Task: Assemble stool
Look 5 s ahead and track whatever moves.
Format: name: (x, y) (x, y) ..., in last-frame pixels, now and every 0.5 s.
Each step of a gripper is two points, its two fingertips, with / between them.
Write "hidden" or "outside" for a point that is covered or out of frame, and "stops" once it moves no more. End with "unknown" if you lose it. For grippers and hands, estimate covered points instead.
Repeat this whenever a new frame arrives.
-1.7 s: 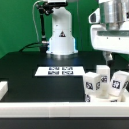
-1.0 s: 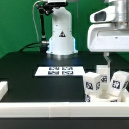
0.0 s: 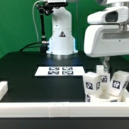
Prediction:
white stool leg: (118, 84) (118, 85) (118, 85) (118, 85) (117, 86) (116, 86) (116, 85) (116, 84) (115, 84) (114, 84) (114, 84)
white stool leg: (93, 85) (93, 85) (93, 85) (93, 85) (95, 87) (96, 88) (96, 86) (97, 84) (96, 86) (96, 86) (96, 87)
white stool leg: (103, 79) (103, 79) (103, 79) (103, 79) (101, 80) (100, 80) (101, 79) (102, 78) (101, 78) stops
gripper: (111, 73)/outside (108, 76)/(124, 73) (113, 76)/(122, 75) (112, 76)/(123, 75) (112, 76)/(126, 77) (113, 76)/(125, 77) (116, 75)/(125, 77) (121, 75)/(124, 77) (122, 75)/(120, 78) (121, 75)/(119, 78) (120, 66)/(124, 70)

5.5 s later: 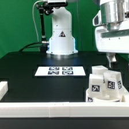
white stool leg: (113, 85) (113, 85) (113, 85) (113, 85) (113, 85) (113, 85) (113, 84) (113, 84) (114, 84) (116, 85) (117, 85)
white stool leg: (96, 87) (96, 87) (96, 87) (96, 87) (96, 87) (96, 87) (95, 86) (93, 85) (93, 84) (94, 86) (97, 87)
white stool leg: (100, 79) (100, 79) (100, 79) (100, 79) (100, 79) (100, 79) (100, 79) (100, 78) (103, 78) (101, 79) (100, 79)
gripper: (115, 68)/outside (112, 67)/outside (112, 68)/outside (112, 69)/outside (112, 72)/outside (112, 77)/(128, 75) (111, 79)/(122, 77) (112, 79)/(122, 78) (111, 78)/(123, 78) (111, 78)/(124, 79) (113, 77)/(123, 80)

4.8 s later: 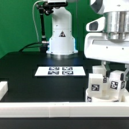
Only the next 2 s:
white stool leg: (116, 85) (119, 85) (120, 86) (119, 86) (119, 86)
white stool leg: (96, 86) (99, 88) (98, 88) (95, 83) (95, 87)
white stool leg: (101, 79) (98, 80) (99, 80) (105, 78) (100, 79)
gripper: (111, 77)/(122, 80) (114, 77)/(122, 80) (116, 77)/(120, 80) (118, 78)/(118, 80) (121, 77)/(118, 81)

